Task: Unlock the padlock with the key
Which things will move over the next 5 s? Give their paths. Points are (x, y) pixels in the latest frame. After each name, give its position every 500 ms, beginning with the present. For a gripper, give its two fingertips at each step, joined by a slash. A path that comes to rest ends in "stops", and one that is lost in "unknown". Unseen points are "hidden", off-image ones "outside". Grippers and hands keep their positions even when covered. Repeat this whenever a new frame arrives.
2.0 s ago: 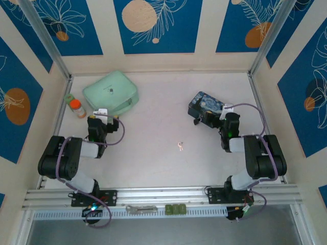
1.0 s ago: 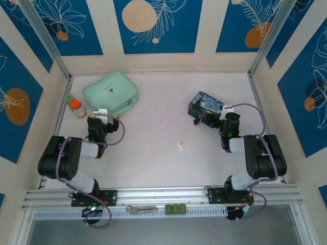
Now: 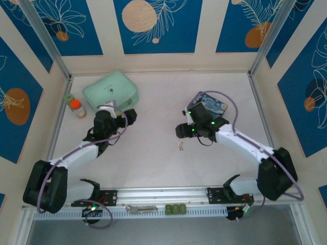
small keys on a ring: (180, 146) (178, 146) (176, 146) (174, 146) (166, 144) (168, 134) (167, 131) (164, 129) (161, 127) (157, 125) (151, 126)
robot's left gripper: (119, 114)/(133, 110) (128, 123)/(141, 118) (128, 123)/(140, 118) (139, 129)/(149, 124) (155, 136)/(162, 129) (156, 124)/(161, 119) (161, 120)/(164, 117) (166, 121)/(167, 119) (167, 120)/(167, 120) (158, 120)/(158, 120) (148, 119)/(148, 119)
robot's right gripper: (179, 132)/(189, 129) (173, 143)/(181, 138) (178, 142)/(180, 141) (173, 141)/(174, 140) (168, 142)/(168, 142) (169, 133)/(169, 133) (169, 127)/(169, 127) (168, 124)/(168, 124) (167, 124)/(167, 124) (187, 107)/(199, 112) (223, 104)/(235, 116)

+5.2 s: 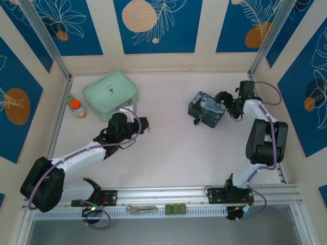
small keys on a ring: (149, 127) (146, 127) (145, 127) (152, 121) (155, 118) (155, 117) (154, 116) (152, 117) (176, 120) (187, 120) (193, 120)
blue Starry Night tin box: (207, 109) (190, 108) (169, 114) (165, 116) (165, 116) (165, 116) (165, 116) (165, 116) (165, 116) (164, 113) (164, 110)
small black padlock: (197, 121) (189, 120) (175, 125) (172, 127) (172, 127) (172, 127) (172, 127) (172, 127) (172, 127) hidden hidden
robot's left gripper: (147, 119)/(148, 119) (143, 118)/(144, 118) (143, 119)/(143, 119) (150, 115)/(150, 115) (156, 109)/(156, 109) (154, 109)/(154, 109) (152, 108)/(152, 108) (150, 108)/(150, 108) (148, 123)/(154, 122) (166, 136)/(175, 136) (160, 124)/(173, 124)
robot's right gripper: (217, 101)/(229, 112) (195, 102)/(208, 105) (170, 108)/(181, 105) (163, 107)/(173, 103) (158, 114)/(162, 112) (157, 115)/(159, 114) (154, 116)/(155, 116) (152, 116)/(152, 116) (176, 116)/(176, 116) (194, 120)/(194, 120) (194, 120)/(194, 120)

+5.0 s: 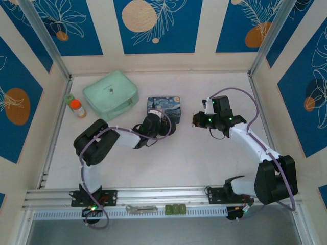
small keys on a ring: (193, 120) (191, 121) (189, 121) (187, 121) (187, 121) (186, 121) (186, 121) (185, 121) (183, 122) stops
blue Starry Night tin box: (164, 110) (165, 110) (165, 109) (166, 109) (166, 109) (167, 108) (167, 107) (167, 106) (167, 106) (168, 105) (170, 104)
robot's left gripper: (160, 124)/(173, 124) (155, 121)/(164, 121) (162, 117)/(164, 117) (158, 124)/(166, 124) (152, 121)/(161, 121) (159, 122)/(167, 123) (158, 118)/(167, 120) (155, 116)/(162, 118) (150, 118)/(158, 120) (155, 115)/(163, 117) (163, 118)/(169, 120)
robot's right gripper: (194, 120)/(194, 120) (192, 119)/(192, 119) (190, 120)/(190, 120) (188, 121)/(188, 121) (188, 121)/(188, 121) (187, 121)/(188, 121) (188, 121)/(188, 121) (186, 121)/(187, 121) (183, 122)/(183, 122) stops

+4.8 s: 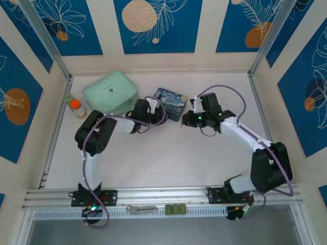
blue Starry Night tin box: (170, 104) (170, 103) (170, 103) (172, 105) (174, 107) (174, 111) stops
robot's left gripper: (160, 115)/(166, 117) (164, 116)/(170, 117) (161, 114)/(168, 116) (169, 113)/(169, 113) (166, 118)/(167, 118) (163, 124)/(166, 124) (154, 121)/(166, 121) (155, 120)/(160, 121) (164, 127)/(171, 127) (158, 121)/(164, 121) (164, 121)/(169, 123)

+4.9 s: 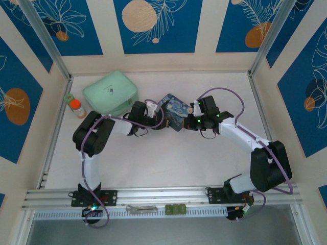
small keys on a ring: (184, 125) (183, 125) (183, 125) (183, 125) (184, 125) (186, 127) (190, 132) (186, 134) (186, 132) (186, 130) (184, 129)
blue Starry Night tin box: (174, 112) (176, 111) (178, 110) (179, 108) (180, 107) (181, 108) (182, 112) (185, 112) (185, 111) (184, 111) (182, 109)
small black padlock: hidden hidden hidden hidden hidden hidden (180, 126) (182, 119) (182, 114) stops
robot's left gripper: (162, 121)/(168, 123) (169, 121)/(173, 122) (173, 122)/(177, 123) (175, 121)/(178, 121) (176, 121)/(180, 122) (179, 121)/(181, 122) (181, 125)/(181, 125) (184, 120)/(184, 120) stops
robot's right gripper: (185, 125)/(185, 125) (184, 124)/(184, 124) (184, 124)/(184, 124) (185, 124)/(185, 124) (185, 125)/(186, 125) (188, 125)/(188, 125) (192, 130)/(192, 130) (187, 133)/(187, 133) (187, 130)/(187, 130) stops

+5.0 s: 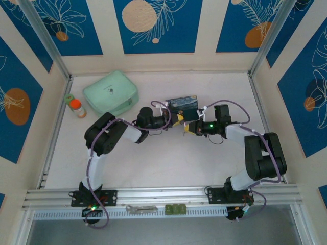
small keys on a ring: (184, 129) (186, 130) (187, 131) (191, 131) (188, 127) (175, 128) (173, 125) (172, 123) (172, 122) (173, 122) (185, 123)
small black padlock: (180, 115) (180, 119) (179, 124) (179, 126) stops
robot's left gripper: (183, 119)/(183, 119) (182, 119)/(183, 119) (181, 121)/(181, 121) (179, 126)/(179, 126) (169, 132)/(173, 130) (163, 115)/(167, 114) (170, 113)/(172, 112) (175, 116)/(175, 116) (175, 114)/(175, 114) (175, 114)/(175, 114) (169, 123)/(173, 122)
robot's right gripper: (185, 129)/(185, 129) (185, 130)/(185, 130) (185, 131)/(185, 131) (192, 131)/(192, 131) (189, 127)/(189, 127) (176, 127)/(176, 127) (173, 125)/(173, 125) (173, 123)/(173, 123) (174, 122)/(176, 122) (173, 121)/(173, 121) (187, 122)/(188, 122)

